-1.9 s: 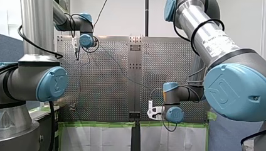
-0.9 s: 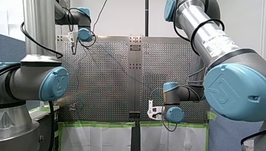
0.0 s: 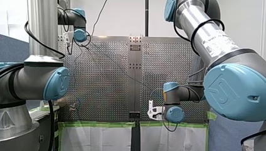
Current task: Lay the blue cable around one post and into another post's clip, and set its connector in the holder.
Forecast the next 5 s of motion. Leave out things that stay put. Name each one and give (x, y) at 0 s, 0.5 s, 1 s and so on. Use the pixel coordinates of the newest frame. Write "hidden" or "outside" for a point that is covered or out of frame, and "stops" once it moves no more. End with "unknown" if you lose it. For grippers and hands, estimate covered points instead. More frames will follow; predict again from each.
robot's left gripper: (83, 37) (82, 39) (80, 39) (78, 37) (77, 42) (75, 43) (76, 51) stops

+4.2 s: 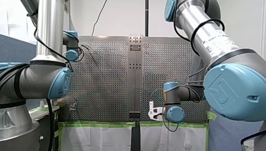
robot's left gripper: (79, 50) (78, 51) (78, 51) (78, 52) (76, 55) (76, 58) (82, 58) (80, 59) (80, 59) (85, 58) (91, 66)

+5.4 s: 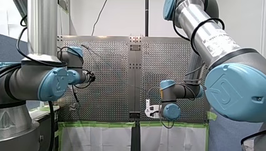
robot's left gripper: (93, 77) (99, 76) (104, 83) (108, 95) (111, 100) (114, 100) (116, 100) stops
robot's right gripper: (159, 111) (158, 110) (158, 110) (154, 107) (149, 99) (151, 100) stops

